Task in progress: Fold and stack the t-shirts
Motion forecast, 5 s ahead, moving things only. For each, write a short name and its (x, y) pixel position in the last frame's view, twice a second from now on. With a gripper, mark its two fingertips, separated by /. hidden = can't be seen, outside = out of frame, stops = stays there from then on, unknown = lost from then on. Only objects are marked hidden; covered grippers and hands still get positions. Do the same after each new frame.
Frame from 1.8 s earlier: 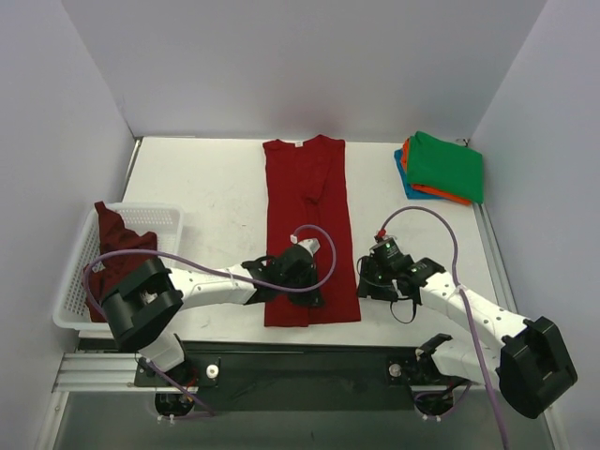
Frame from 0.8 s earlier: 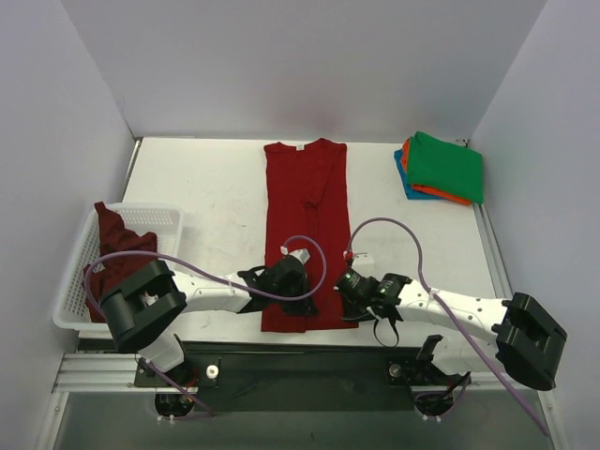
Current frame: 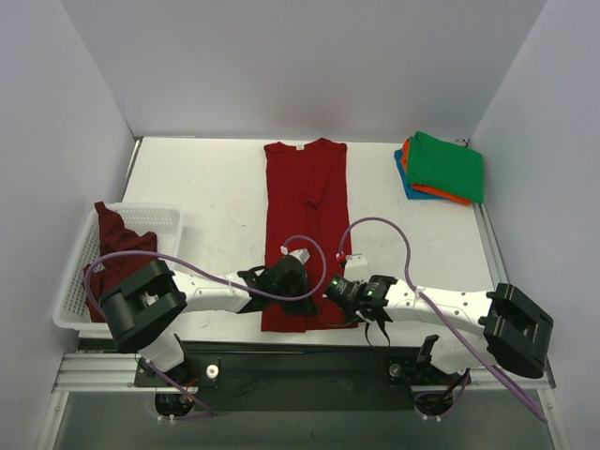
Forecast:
robot's left gripper: (316, 312)/(316, 312) (316, 312)/(316, 312) (317, 313)/(317, 313) (306, 312)/(316, 312) (270, 235)/(278, 231) (279, 231)/(285, 228) (257, 249)/(270, 243) (252, 309)/(265, 305) (256, 326)/(267, 322) (263, 323)/(263, 323) (272, 336)/(272, 336)
robot's right gripper: (350, 314)/(354, 313) (355, 312)/(358, 311) (365, 317)/(367, 316) (359, 314)/(368, 313) (320, 305)/(329, 304) (341, 304)/(350, 304) (350, 313)/(364, 314) (350, 317)/(360, 319) (347, 320)/(356, 322) (350, 322)/(354, 323) (358, 328)/(360, 329)

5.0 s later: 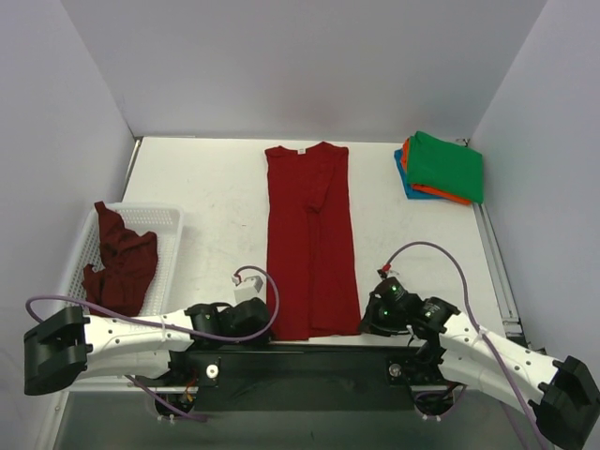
dark red t-shirt: (311, 243) (313, 249) (312, 223) (312, 213) stops
robot's left gripper: (272, 336)/(272, 336) (275, 333)/(275, 333) (283, 256)/(283, 256) (284, 218)/(284, 218) (282, 210)/(282, 210) (272, 211)/(283, 204) (294, 205)/(294, 205) (284, 207)/(284, 207) (283, 208)/(283, 208) (290, 212)/(290, 212) (287, 257)/(287, 257)
robot's right gripper: (358, 329)/(361, 329) (359, 329)/(361, 329) (350, 263)/(353, 264) (346, 219)/(348, 220) (352, 209)/(354, 210) (347, 199)/(359, 204) (330, 202)/(336, 203) (323, 207)/(326, 208) (328, 203)/(333, 205) (331, 203)/(338, 206) (340, 253)/(346, 256)

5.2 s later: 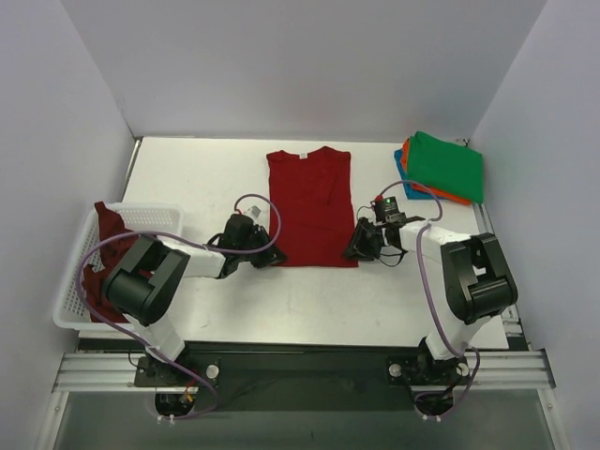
dark red t-shirt: (312, 209) (312, 209) (312, 209) (312, 209) (312, 209) (312, 211) (311, 227) (312, 258) (313, 259) (313, 249) (314, 238)
robot's left gripper: (286, 257)/(286, 257) (278, 254)/(280, 253) (261, 254)/(274, 248) (261, 266)/(271, 261) (266, 261)/(273, 257) (272, 260)/(272, 260) (269, 281)/(269, 281) (267, 315)/(267, 315) (263, 310)/(263, 310) (260, 268)/(260, 268) (263, 219)/(263, 219)
robot's right gripper: (344, 254)/(350, 257) (349, 250)/(357, 254) (359, 255)/(375, 263) (361, 264)/(377, 272) (351, 257)/(362, 263) (349, 258)/(355, 261) (357, 277)/(359, 278) (361, 312)/(364, 313) (369, 304)/(372, 304) (365, 269)/(367, 269) (361, 219)/(364, 220)

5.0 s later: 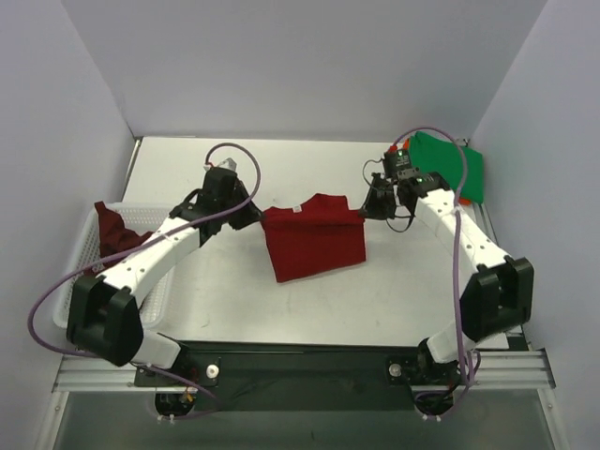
dark red t-shirt: (314, 237) (305, 221) (305, 228) (312, 258) (314, 285) (300, 262) stops
robot's left gripper: (263, 216)/(263, 216) (252, 210)/(252, 210) (256, 211)/(256, 211) (272, 245)/(272, 245) (265, 255)/(265, 255) (240, 252)/(248, 247) (250, 233)/(255, 231) (278, 253)/(278, 253) (263, 240)/(263, 240) (265, 213)/(265, 213) (285, 250)/(285, 250)
robot's right gripper: (360, 214)/(363, 215) (332, 179)/(334, 180) (325, 198)/(327, 199) (350, 251)/(352, 252) (362, 256)/(365, 258) (341, 216)/(352, 222) (331, 239)/(341, 241) (303, 232)/(308, 233) (313, 213)/(317, 217) (324, 200)/(330, 206) (320, 245)/(324, 248)

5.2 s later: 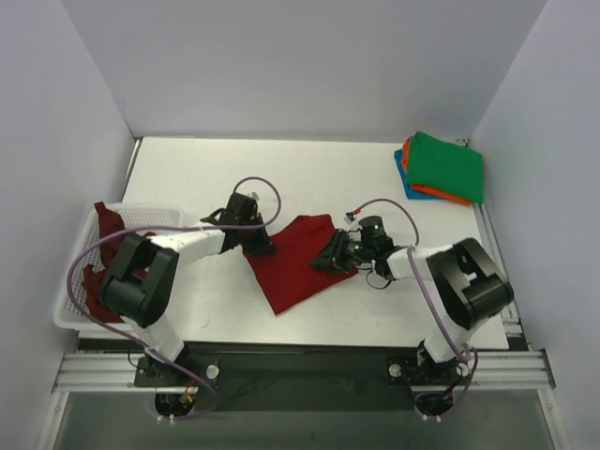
dark red t-shirt: (300, 262) (301, 270) (301, 274) (301, 274) (301, 274) (301, 274) (312, 270) (355, 216) (382, 181) (406, 155) (425, 140)
robot's left gripper: (275, 250)/(275, 250) (273, 245)/(273, 245) (282, 238)/(282, 238) (294, 293)/(294, 293) (295, 295)/(295, 295) (295, 295)/(295, 295) (295, 266)/(295, 266) (280, 254)/(280, 254) (281, 260)/(281, 260) (287, 265)/(287, 265) (288, 268)/(288, 268)
robot's right gripper: (310, 262)/(313, 265) (315, 272)/(317, 274) (308, 276)/(312, 279) (342, 252)/(354, 259) (335, 262)/(356, 268) (328, 261)/(342, 263) (339, 255)/(342, 255) (374, 187)/(378, 187) (406, 143)/(410, 142) (419, 126)/(423, 125) (439, 104)/(443, 102)

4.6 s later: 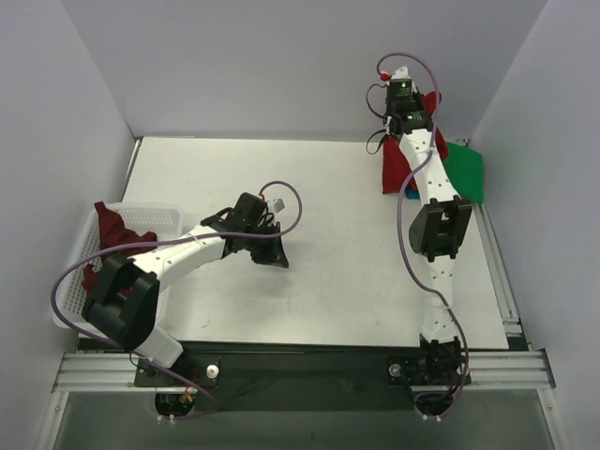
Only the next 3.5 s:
dark red t-shirt: (412, 150) (429, 136) (436, 136) (440, 141) (444, 146) (447, 158) (447, 163) (448, 164)
robot's left gripper: (288, 264)/(288, 264) (288, 269)/(288, 269) (288, 269)/(288, 269) (289, 271)/(289, 271) (289, 271)/(289, 271) (291, 273)/(291, 273) (290, 271)/(290, 271) (273, 250)/(273, 250)
robot's right gripper: (425, 119)/(429, 118) (441, 103)/(445, 101) (452, 106)/(456, 105) (454, 107)/(457, 106) (461, 111)/(464, 110) (471, 138)/(494, 131) (439, 143)/(469, 137) (362, 181)/(399, 179)

